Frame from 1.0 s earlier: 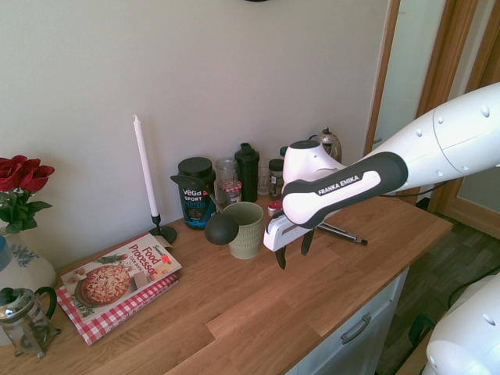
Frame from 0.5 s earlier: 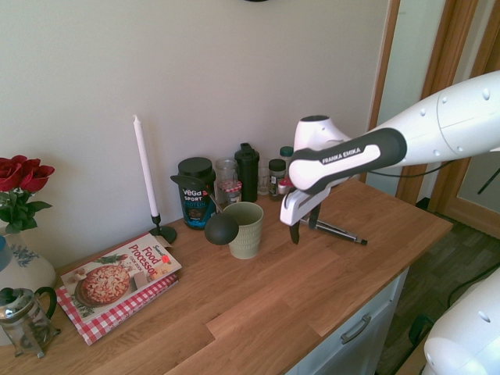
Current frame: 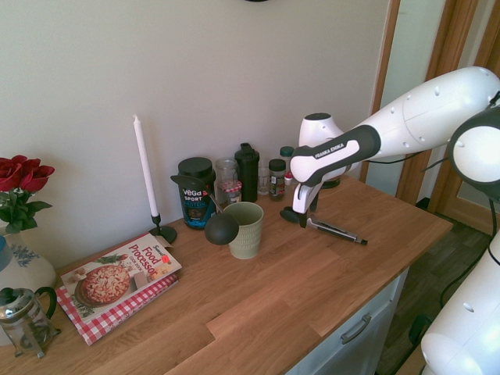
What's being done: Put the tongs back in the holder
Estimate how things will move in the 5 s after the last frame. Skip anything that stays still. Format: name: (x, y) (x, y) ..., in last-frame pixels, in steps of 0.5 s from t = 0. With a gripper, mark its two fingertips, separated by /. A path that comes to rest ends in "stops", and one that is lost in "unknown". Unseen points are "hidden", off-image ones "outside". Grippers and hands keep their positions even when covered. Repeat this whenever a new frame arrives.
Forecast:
metal tongs with black tips: (321, 226) (321, 226) (321, 226) (321, 226) (320, 227) (314, 210) (304, 181) (294, 155) (253, 141) (236, 176) (240, 191)
robot gripper: (303, 228)/(312, 212) (300, 232)/(310, 215) (298, 235)/(308, 219) (298, 234)/(307, 221) (301, 232)/(305, 224) (301, 211)/(303, 206) (298, 177)/(301, 173) (292, 149)/(296, 145) (252, 139)/(256, 136) (234, 167)/(238, 164) (237, 180)/(242, 176)

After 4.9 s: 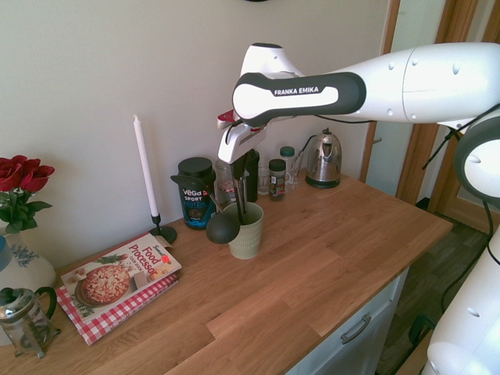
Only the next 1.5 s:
metal tongs with black tips: (239, 191) (237, 194) (222, 198) (222, 198)
black ladle: (225, 228) (224, 226) (213, 223) (212, 223)
robot gripper: (237, 180)/(241, 177) (238, 182)/(247, 174) (246, 185)/(263, 172) (277, 187)/(294, 174)

